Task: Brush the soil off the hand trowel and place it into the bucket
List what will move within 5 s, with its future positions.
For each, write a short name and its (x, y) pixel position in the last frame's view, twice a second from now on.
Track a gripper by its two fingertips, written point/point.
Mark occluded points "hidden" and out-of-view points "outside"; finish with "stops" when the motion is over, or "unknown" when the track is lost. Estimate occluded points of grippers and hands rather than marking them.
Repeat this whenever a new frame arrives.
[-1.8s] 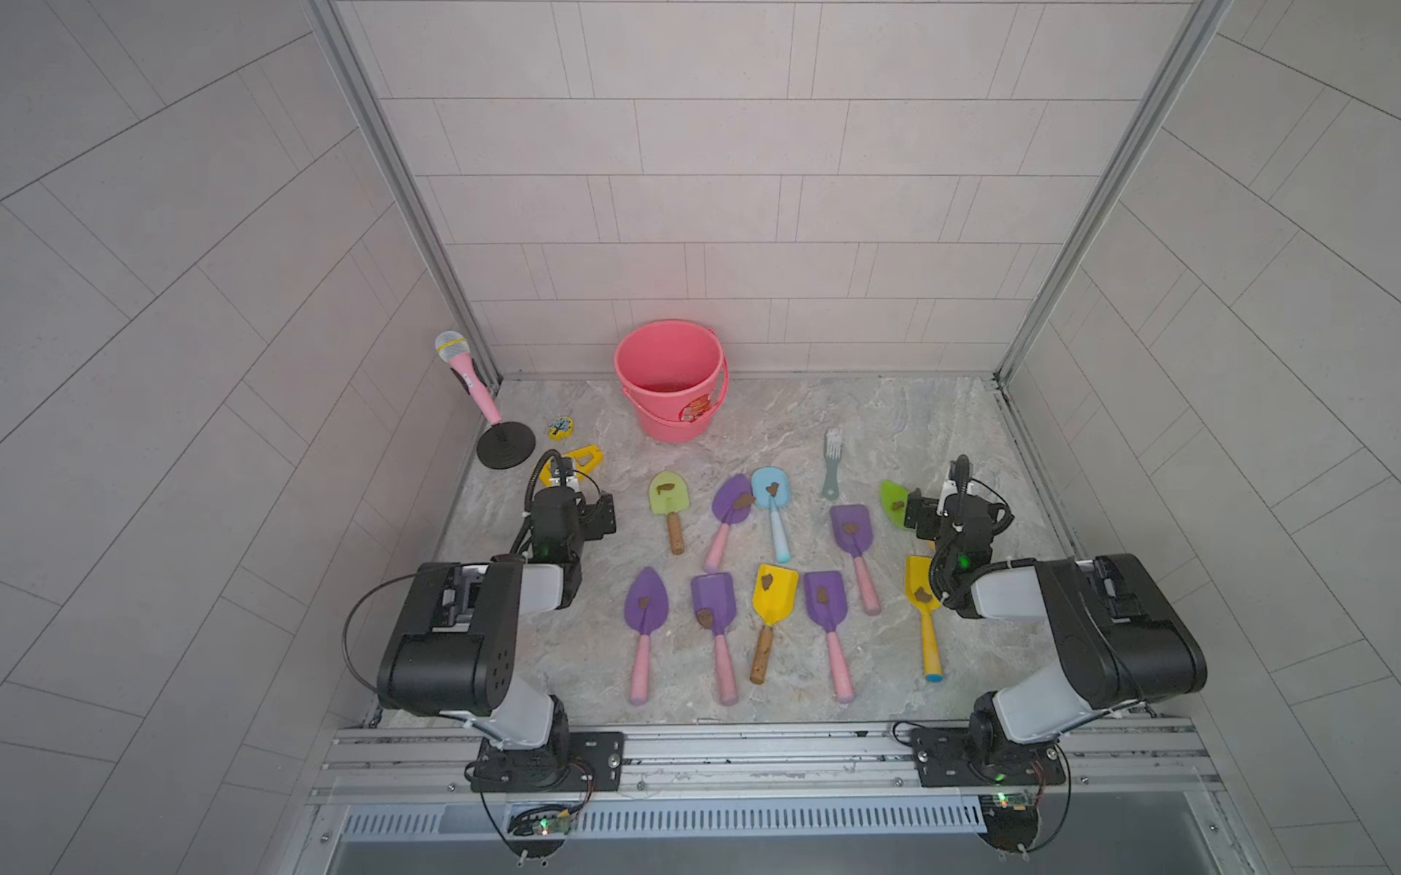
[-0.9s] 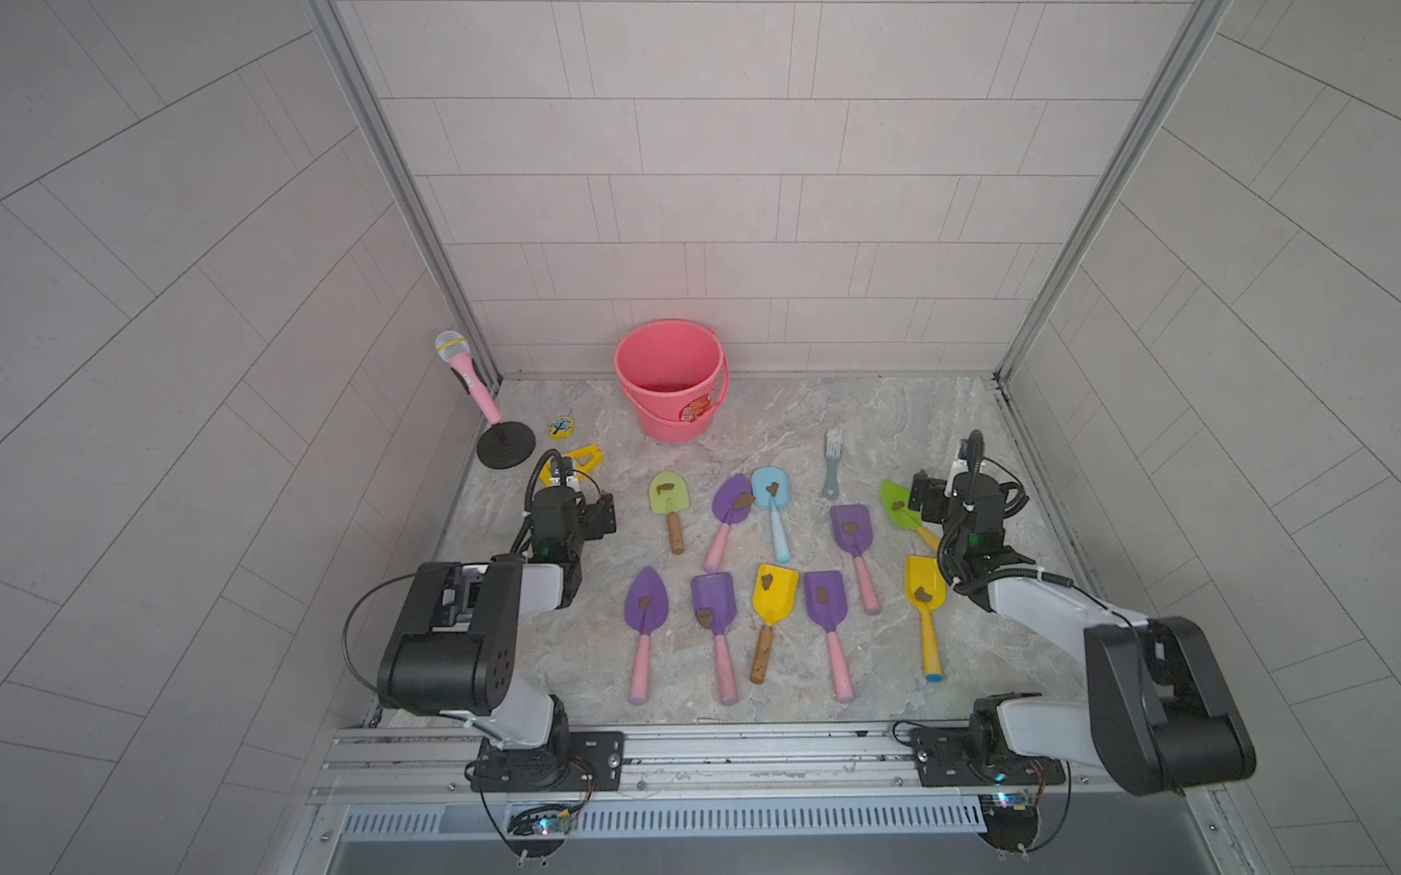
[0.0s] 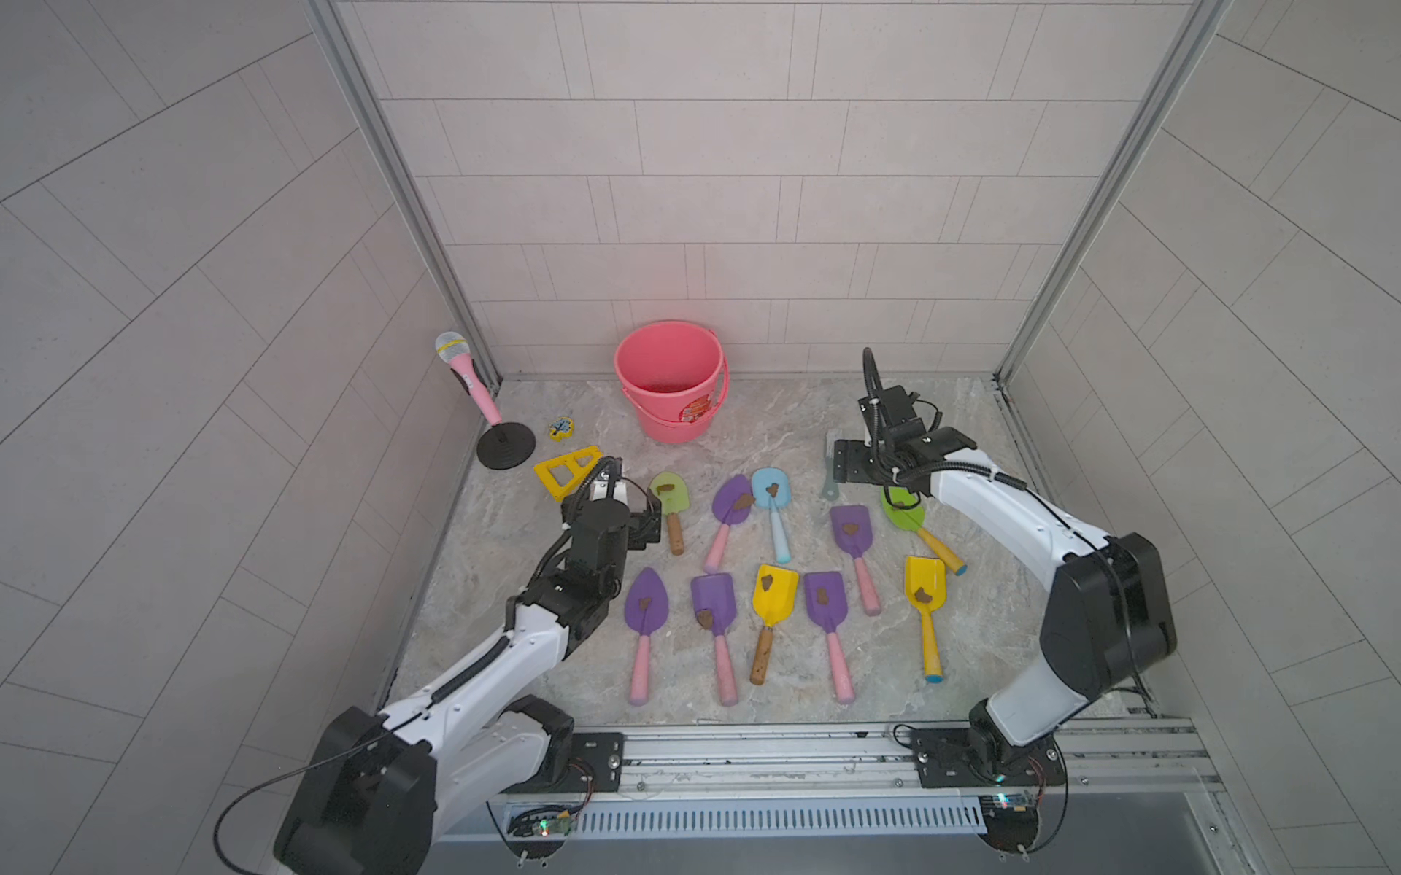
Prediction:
light blue brush: (832, 462) (832, 462) (832, 462) (832, 462) (832, 462) (832, 462) (833, 462) (834, 461) (833, 452) (817, 418) (781, 466)
robot's left gripper: (587, 489)/(646, 491) (699, 512)/(746, 536) (709, 533)/(752, 567) (703, 529)/(748, 561) (698, 527)/(745, 557) (696, 527)/(743, 556) (694, 527)/(741, 555) (694, 528)/(741, 556) (693, 528)/(740, 556) (684, 461)/(736, 452) (725, 462)/(762, 443)
robot's right gripper: (839, 462)/(885, 465) (813, 436)/(856, 437) (817, 446)/(850, 447) (827, 448)/(848, 449) (827, 446)/(842, 447) (827, 446)/(840, 446) (825, 443)/(845, 444) (830, 446)/(843, 446) (834, 443)/(834, 443) (815, 399)/(816, 398) (779, 449)/(779, 448)

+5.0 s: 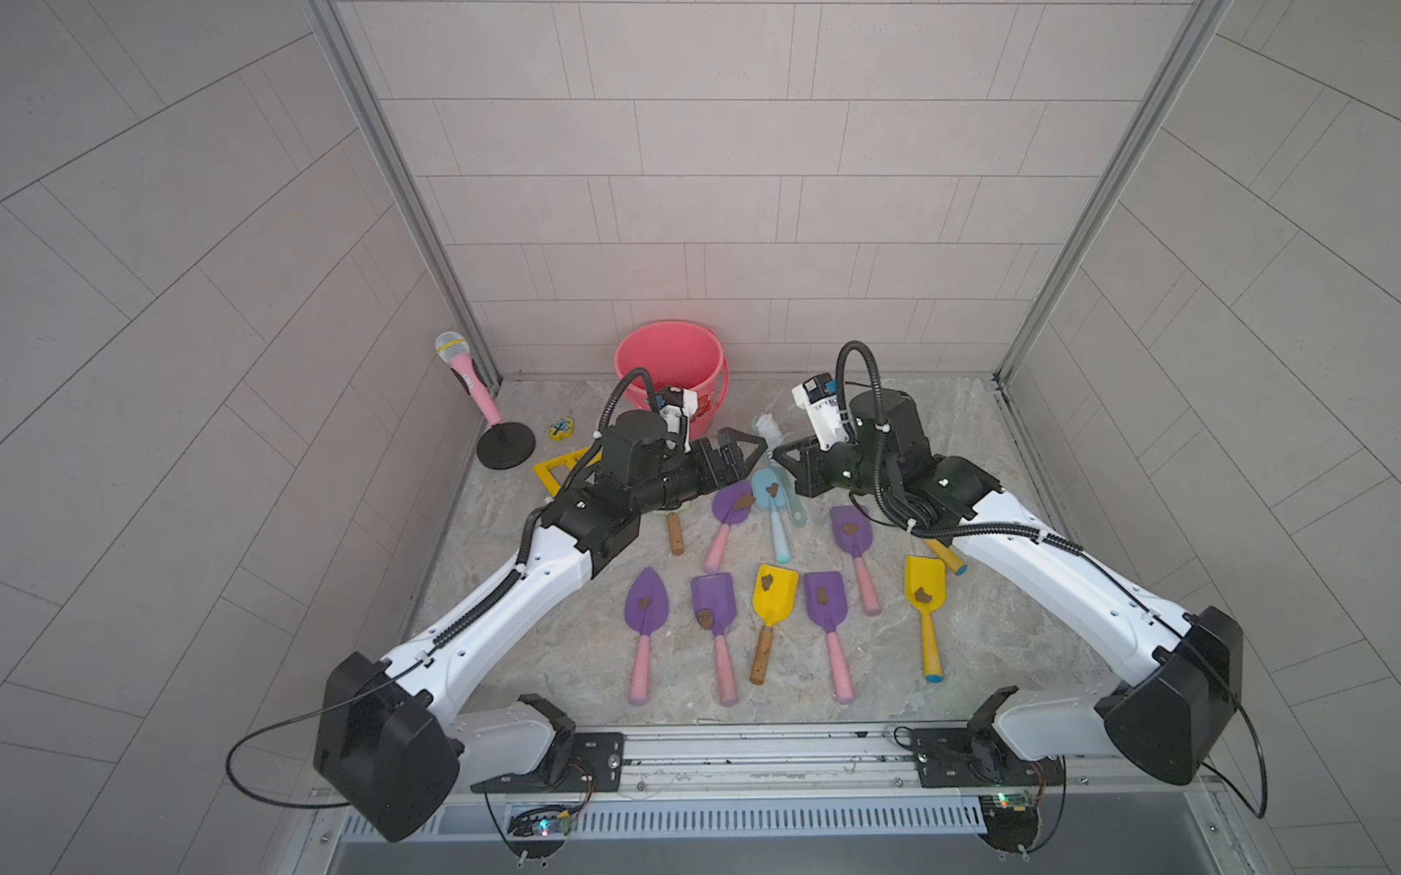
light blue brush: (781, 466) (760, 507) (751, 506) (742, 505) (749, 480) (746, 459) (732, 456) (722, 451) (754, 445) (776, 462) (778, 480)
robot's left gripper: (727, 460)/(764, 442) (751, 444)/(764, 433) (719, 462)/(722, 457) (714, 476)/(716, 471) (696, 474)/(720, 434) (703, 439)/(729, 422) (718, 416)/(720, 413) (705, 413)/(707, 410) (665, 446)/(699, 429) (592, 574)/(656, 561) (603, 659)/(657, 654)
robot's right gripper: (777, 451)/(777, 451) (745, 475)/(746, 475) (743, 524)/(760, 504) (755, 533)/(770, 515) (761, 510)/(763, 509) (753, 483)/(754, 483) (738, 477)/(739, 478) (734, 476)/(735, 477) (770, 464)/(771, 465) (792, 489)/(793, 489) (791, 500)/(793, 500)

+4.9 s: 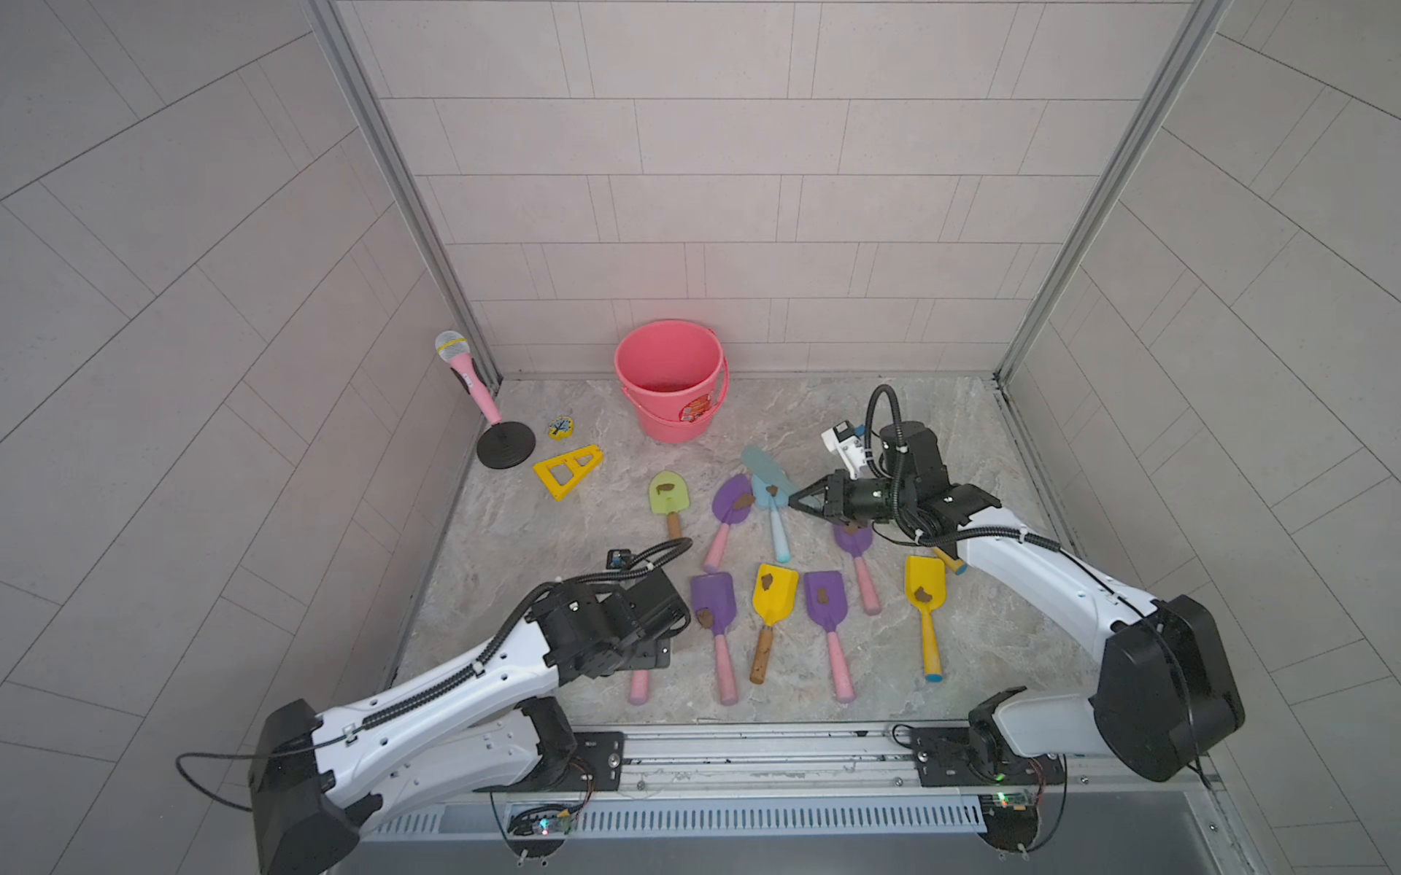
light blue brush: (777, 479) (779, 481) (780, 484) (780, 489) (767, 518) (758, 545) (767, 528) (763, 537) (752, 559) (741, 580) (732, 587)
pointed purple trowel with pink handle: (644, 626) (644, 614) (645, 603) (652, 591) (699, 573) (706, 569) (706, 566) (706, 562) (705, 558) stops
robot's left gripper: (596, 643)/(655, 639) (618, 685)/(656, 679) (624, 691)/(641, 688) (641, 652)/(659, 651) (661, 615)/(677, 624) (658, 607)/(673, 616) (657, 609)/(673, 618) (675, 599)/(691, 605) (659, 597)/(676, 601) (663, 604)/(680, 608) (664, 641)/(680, 645)
robot's right gripper: (792, 499)/(793, 500) (792, 500)/(793, 501) (793, 504)/(794, 504) (797, 505)/(798, 506) (779, 533)/(780, 533) (762, 573)/(763, 574) (801, 535)/(802, 536) (766, 567)/(766, 567) (824, 515)/(825, 515) (780, 592)/(782, 589) (770, 590)/(770, 588)

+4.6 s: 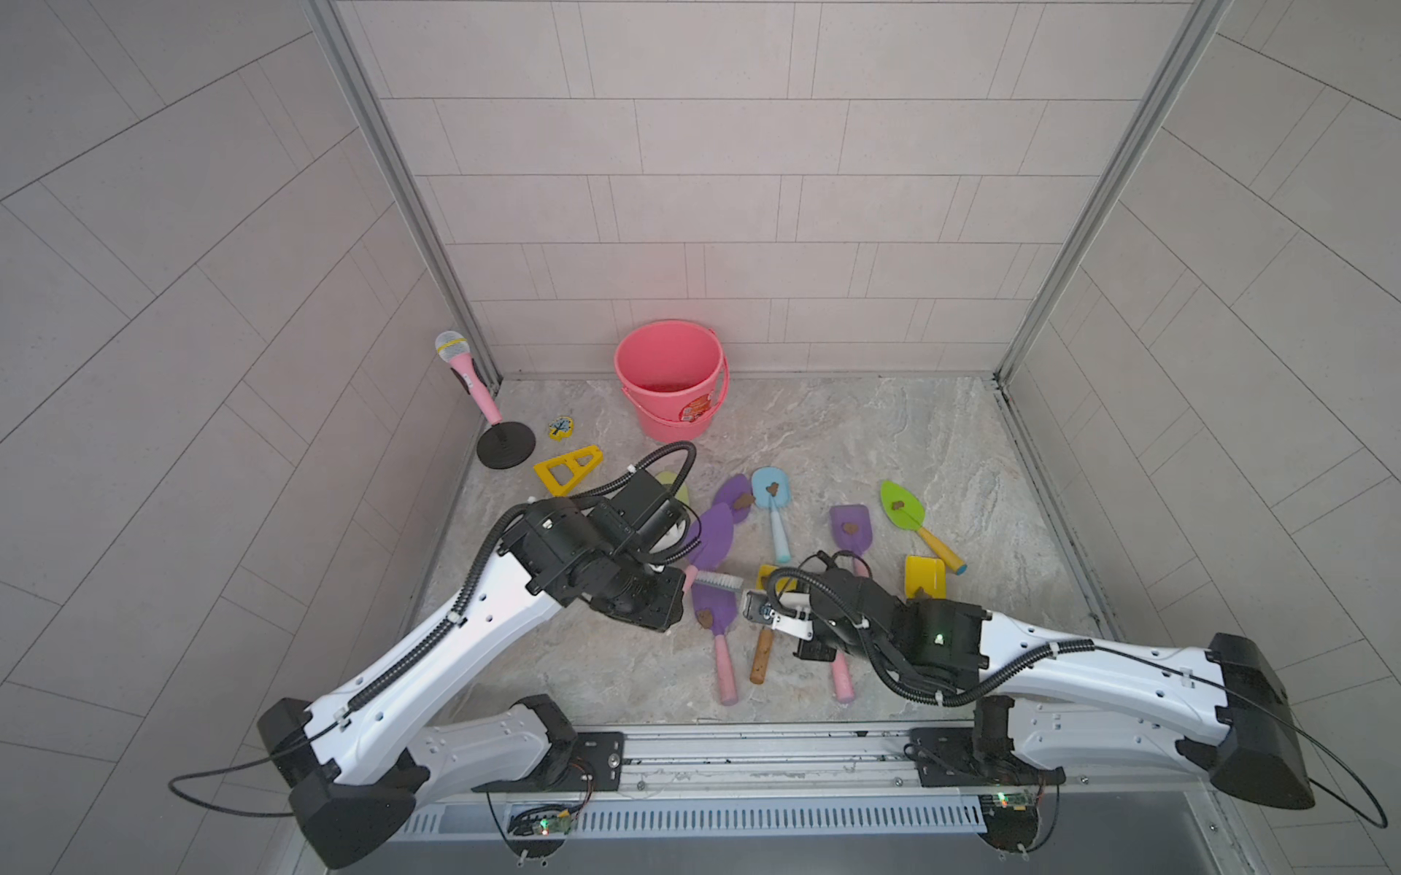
light blue brush: (738, 586) (730, 587) (722, 588) (720, 586) (743, 524) (776, 474) (804, 483) (821, 488) (822, 489) (827, 491) (835, 494)
pointed purple trowel with pink handle: (703, 553) (693, 554) (682, 555) (679, 558) (677, 558) (669, 517) (676, 414) (689, 359) (700, 367) hidden hidden
robot's left gripper: (663, 614)/(681, 618) (662, 642)/(679, 646) (643, 619)/(661, 622) (642, 628)/(660, 631) (643, 632)/(660, 634) (634, 601)/(652, 602) (690, 445)/(702, 435) (722, 360)/(724, 346) (724, 366)/(724, 338) (689, 344)/(700, 319) (653, 492)/(678, 486)
robot's right gripper: (773, 600)/(773, 597) (772, 580)/(772, 578) (791, 554)/(792, 552) (748, 585)/(748, 583) (778, 531)/(779, 529) (802, 498)/(804, 497) (821, 515)/(823, 515) (831, 519)/(833, 519) (832, 521)/(834, 521) (840, 522)/(842, 522) (845, 530)/(847, 531)

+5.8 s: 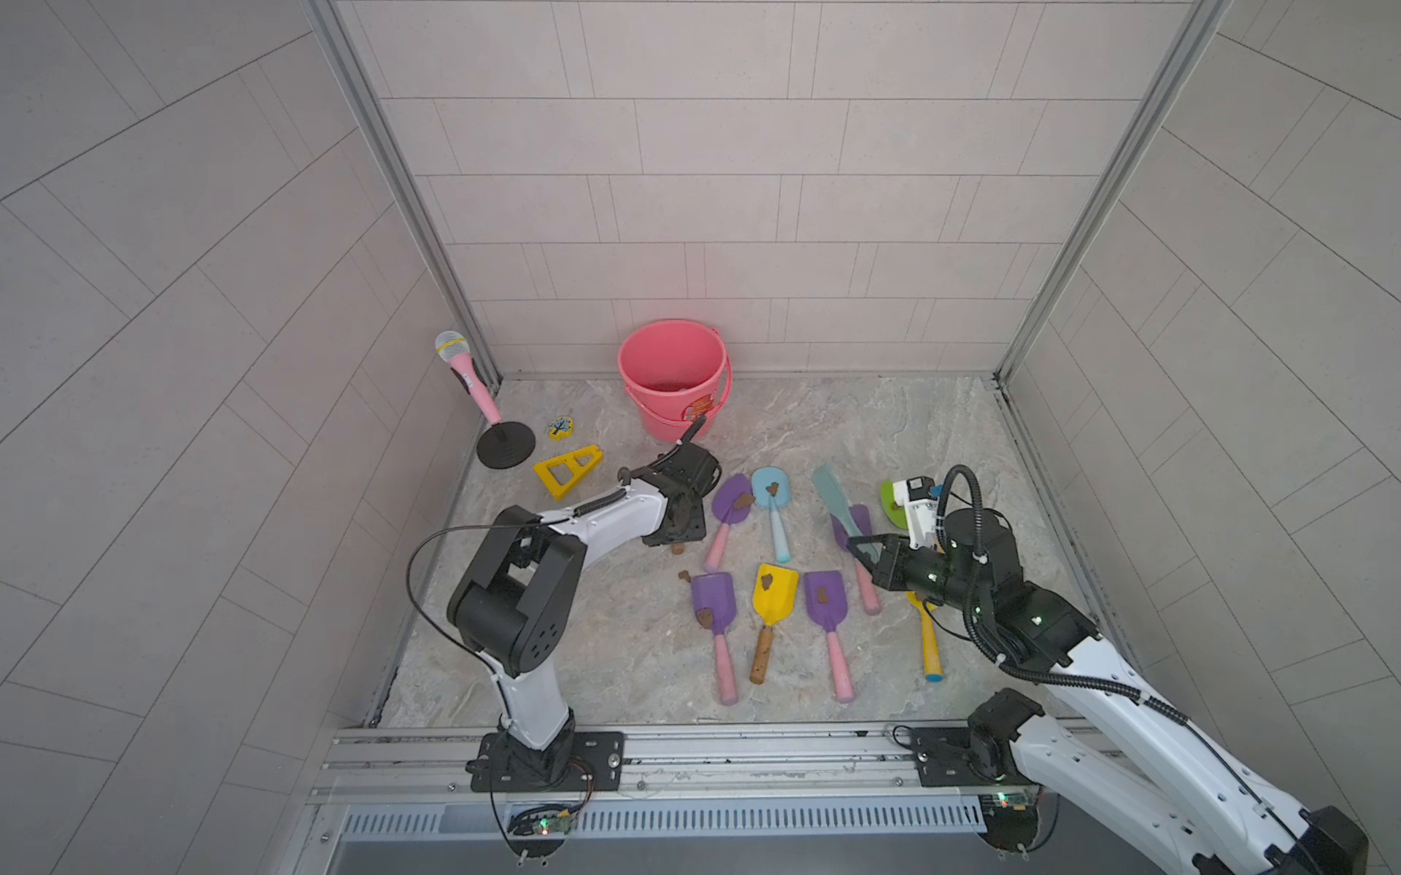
light blue brush: (838, 505) (837, 505) (836, 503) (827, 501) (786, 518) (761, 556) (777, 544) (780, 540) (768, 554) (817, 518) (751, 577)
light green trowel with wooden handle: (670, 507) hidden hidden hidden (706, 552) (729, 566) (732, 561) (732, 558) (729, 556) (718, 540) (709, 540)
robot's left gripper: (663, 532)/(689, 528) (667, 543)/(685, 540) (664, 544)/(678, 542) (650, 547)/(665, 547) (673, 598)/(687, 605) (690, 606)/(704, 614) (688, 604)/(702, 612) (688, 601)/(702, 609) (689, 595)/(704, 603) (679, 587)/(695, 595) (672, 593)/(687, 599)
robot's right gripper: (850, 542)/(851, 542) (848, 541)/(850, 542) (849, 541)/(851, 541) (840, 538)/(842, 539) (798, 542)/(799, 543) (764, 579)/(765, 580) (778, 577)/(779, 578) (799, 557)/(800, 557) (775, 587)/(776, 587) (833, 550)/(834, 550) (785, 603)/(786, 600)

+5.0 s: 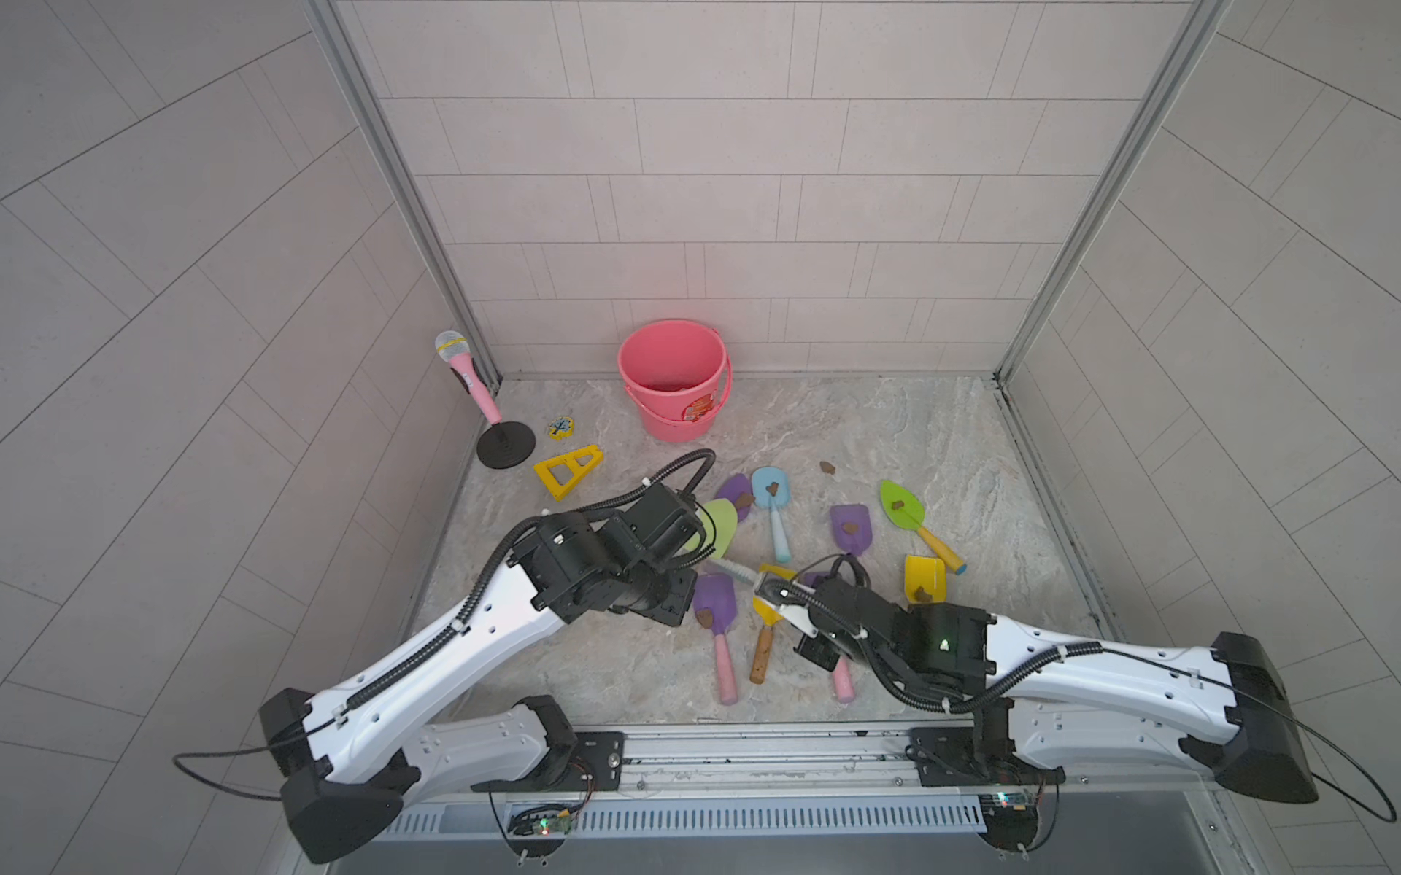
light blue brush: (751, 577) (738, 586) (758, 549) (738, 581) (758, 553) (774, 514) (800, 507) (805, 513) (813, 512) (815, 514) (827, 512)
light green trowel with wooden handle: (709, 540) (703, 564) (696, 563) (696, 557) (694, 553) (685, 521) (677, 430) (690, 371) (697, 371) hidden hidden
robot's left gripper: (672, 593)/(687, 599) (668, 619)/(684, 625) (663, 612)/(679, 616) (667, 608)/(683, 612) (664, 609)/(680, 612) (657, 586)/(673, 589) (674, 470)/(687, 462) (714, 383)/(718, 370) (715, 373)/(716, 359) (711, 368)/(713, 345) (668, 445)/(680, 426)
robot's right gripper: (785, 603)/(786, 600) (768, 588)/(768, 585) (793, 556)/(793, 553) (750, 586)/(750, 584) (782, 544)/(782, 542) (798, 536)/(800, 534) (811, 544)/(812, 544) (818, 544)/(820, 544) (828, 542)/(829, 542) (830, 546)/(832, 547) (840, 545)/(841, 545)

